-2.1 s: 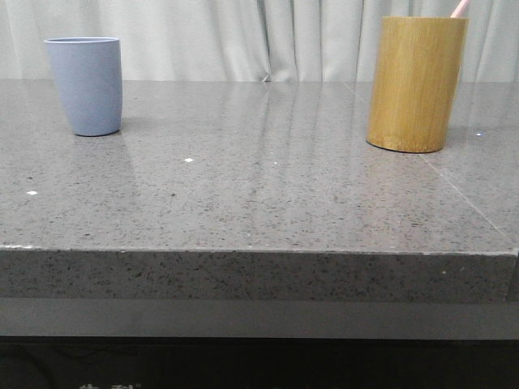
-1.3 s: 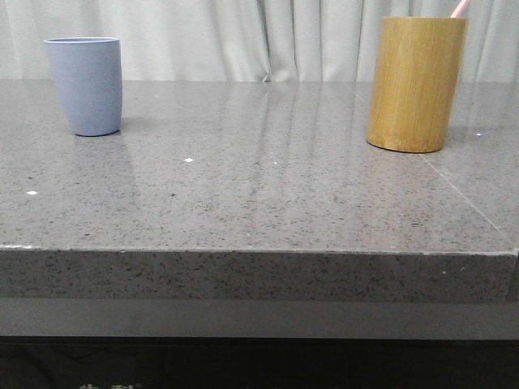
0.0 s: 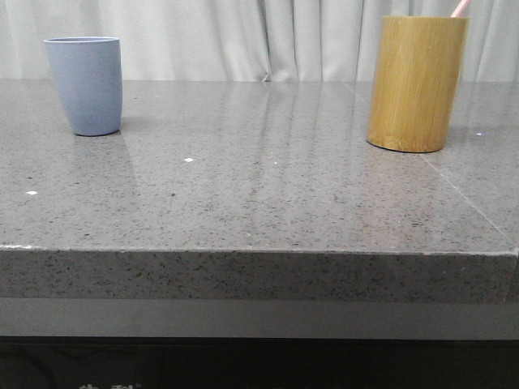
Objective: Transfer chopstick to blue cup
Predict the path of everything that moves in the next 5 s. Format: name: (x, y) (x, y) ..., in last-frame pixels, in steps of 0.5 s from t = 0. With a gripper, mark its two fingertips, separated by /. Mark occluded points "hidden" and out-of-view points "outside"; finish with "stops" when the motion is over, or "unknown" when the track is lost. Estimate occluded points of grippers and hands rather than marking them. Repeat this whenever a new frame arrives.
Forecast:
blue cup: (86, 85) (86, 85) (86, 85) (86, 85) (86, 85) (87, 83) (93, 73) (176, 60) (261, 61) (277, 85) (281, 92)
black gripper: outside outside outside outside outside (36, 40)/(83, 43) (51, 39)/(78, 39) (138, 27)/(155, 26) (223, 25)/(239, 24) (239, 50)/(258, 49) (242, 40)/(267, 40)

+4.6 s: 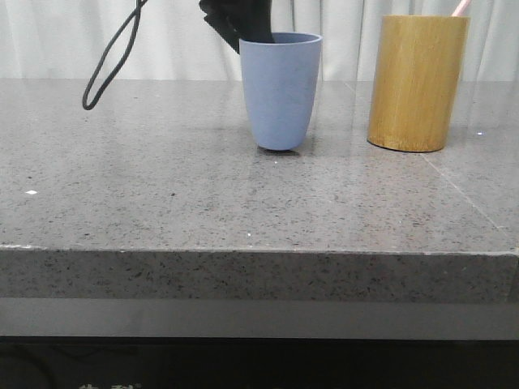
pink chopstick: (438, 45) (438, 45) (438, 45) (438, 45) (438, 45) (438, 45) (438, 44) (440, 41) hidden hidden (286, 28)
black gripper: (242, 55)/(261, 53) (241, 37)/(268, 37) (240, 19)/(276, 20) outside outside outside outside outside outside outside outside

